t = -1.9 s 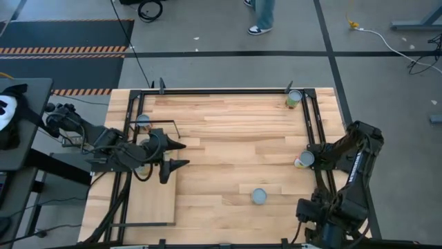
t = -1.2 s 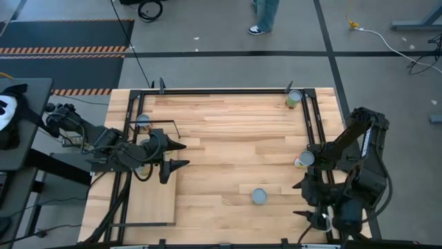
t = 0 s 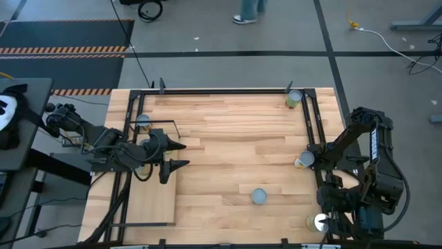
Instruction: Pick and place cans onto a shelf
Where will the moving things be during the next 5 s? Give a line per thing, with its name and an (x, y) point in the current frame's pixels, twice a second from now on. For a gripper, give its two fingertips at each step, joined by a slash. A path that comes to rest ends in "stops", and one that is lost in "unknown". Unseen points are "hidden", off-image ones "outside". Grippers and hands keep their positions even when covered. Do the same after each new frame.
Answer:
tall pale green can: (318, 223) (318, 223) (318, 223) (318, 223) (318, 223) hidden hidden hidden (229, 145) hidden hidden
robot's left gripper: (187, 147)/(190, 161) (187, 147)/(190, 161) (187, 147)/(190, 161) (187, 147)/(190, 161) (187, 147)/(190, 161) (187, 147)/(190, 161) (187, 147)/(190, 161) (187, 146)/(191, 160) (189, 144)/(191, 160) (174, 127)/(178, 144) (164, 128)/(166, 146)
robot's right gripper: (321, 222)/(318, 199) (326, 225)/(324, 202) (322, 234)/(323, 213) (327, 237)/(325, 216) (324, 236)/(322, 213) (323, 235)/(321, 213) (320, 230)/(319, 214) (272, 206)/(278, 192) (231, 154)/(241, 144) (211, 163)/(219, 151) (209, 167)/(215, 155)

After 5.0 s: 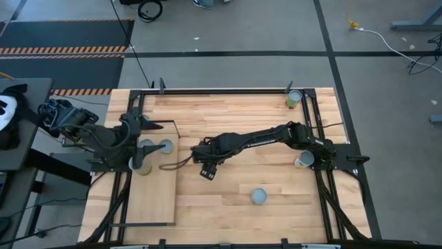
robot's left gripper: (164, 128)/(166, 146) (163, 133)/(163, 151) (161, 130)/(162, 147) (167, 152)/(170, 166) (170, 151)/(173, 165) (198, 158)/(197, 173) (211, 158)/(210, 173) (211, 155)/(212, 165) (207, 153)/(208, 162) (209, 155)/(210, 160) (208, 159)/(208, 159)
robot's right gripper: (209, 167)/(215, 155) (213, 174)/(218, 159) (221, 171)/(225, 153) (226, 166)/(229, 150) (221, 172)/(226, 154) (240, 159)/(249, 141) (242, 163)/(252, 145) stops

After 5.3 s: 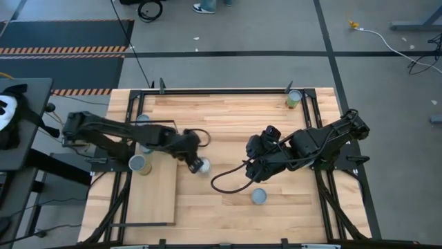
tall pale green can: (202, 167) (168, 160) (162, 164) stops
short yellow can: (258, 196) (258, 196) (258, 196) (258, 196) (258, 196) (258, 196) (251, 195) (243, 193) (240, 193) stops
robot's left gripper: (198, 159)/(198, 159) (156, 152)/(157, 152) (156, 157)/(157, 157) (154, 156)/(155, 156) (153, 154)/(156, 155) (192, 143)/(194, 146) (209, 166)/(209, 175) (204, 175)/(204, 184) (210, 172)/(209, 180) (203, 162)/(201, 171) (204, 152)/(202, 161)
robot's right gripper: (244, 161)/(253, 143) (242, 163)/(250, 144) (242, 164)/(250, 145) (242, 164)/(250, 145) (242, 163)/(249, 144) (256, 176)/(259, 155) (275, 187)/(274, 169) (251, 198)/(248, 180) (253, 194)/(256, 177) (253, 204)/(252, 187) (262, 213)/(262, 196)

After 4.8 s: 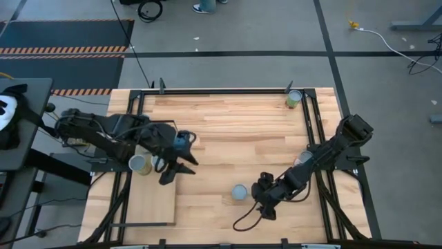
short yellow can: (239, 192) (239, 192) (239, 192) (239, 192) (239, 192) (239, 192) (239, 192) (239, 192) (236, 193) (223, 196) (222, 196)
robot's left gripper: (198, 164)/(195, 173) (203, 149)/(201, 158) (208, 148)/(205, 157) (221, 137)/(219, 146) (220, 141)/(218, 150) (214, 156)/(211, 164) (209, 169)/(208, 177) (210, 177)/(210, 185) (212, 173)/(213, 181) (209, 180)/(210, 189) (214, 187)/(211, 206)
robot's right gripper: (257, 209)/(257, 192) (263, 213)/(263, 196) (257, 206)/(261, 195) (259, 204)/(262, 194) (259, 198)/(262, 188) (256, 197)/(257, 187) (250, 200)/(250, 189) (250, 200)/(250, 189) (249, 198)/(247, 187) (238, 193)/(237, 181) (248, 191)/(248, 180)

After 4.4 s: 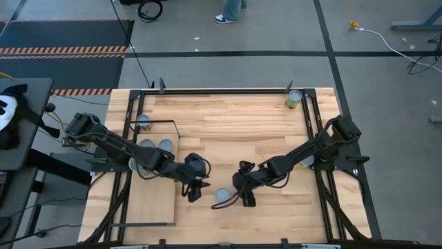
short yellow can: (223, 196) (223, 196) (222, 196) (213, 192) (199, 187) (163, 186) (136, 191) (134, 188) (137, 186) stops
robot's left gripper: (209, 178)/(210, 185) (211, 187)/(209, 205) (222, 186)/(220, 204) (229, 185)/(228, 203) (219, 182)/(219, 196) (162, 179)/(161, 194) (138, 187)/(138, 202) (133, 183)/(140, 193) (138, 178)/(145, 189) (135, 177)/(143, 191) (133, 179)/(139, 194)
robot's right gripper: (235, 194)/(234, 183) (247, 191)/(247, 179) (249, 191)/(248, 180) (251, 194)/(250, 182) (251, 194)/(250, 182) (247, 191)/(248, 179) stops

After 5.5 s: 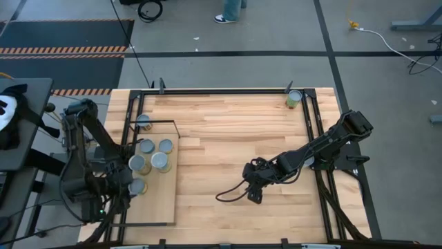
red and white can: (144, 122) (144, 122) (144, 122) (145, 122) (145, 122) (145, 121) hidden hidden hidden hidden (218, 193)
robot's left gripper: (132, 178)/(137, 195) (151, 133)/(161, 147) (153, 97)/(168, 103) (148, 106)/(163, 108) (146, 120)/(160, 121) (149, 119)/(153, 119) (159, 114)/(159, 114) (193, 93)/(194, 93) (226, 114)/(226, 115) (230, 162)/(230, 162) (213, 198)/(213, 198)
robot's right gripper: (246, 190)/(249, 179) (242, 190)/(245, 180) (246, 192)/(247, 182) (262, 181)/(260, 170) (259, 176)/(259, 165) (257, 172)/(257, 161) (256, 170)/(256, 159) (254, 164)/(255, 153) (256, 157)/(259, 146) (265, 165)/(268, 155) (255, 168)/(261, 161)

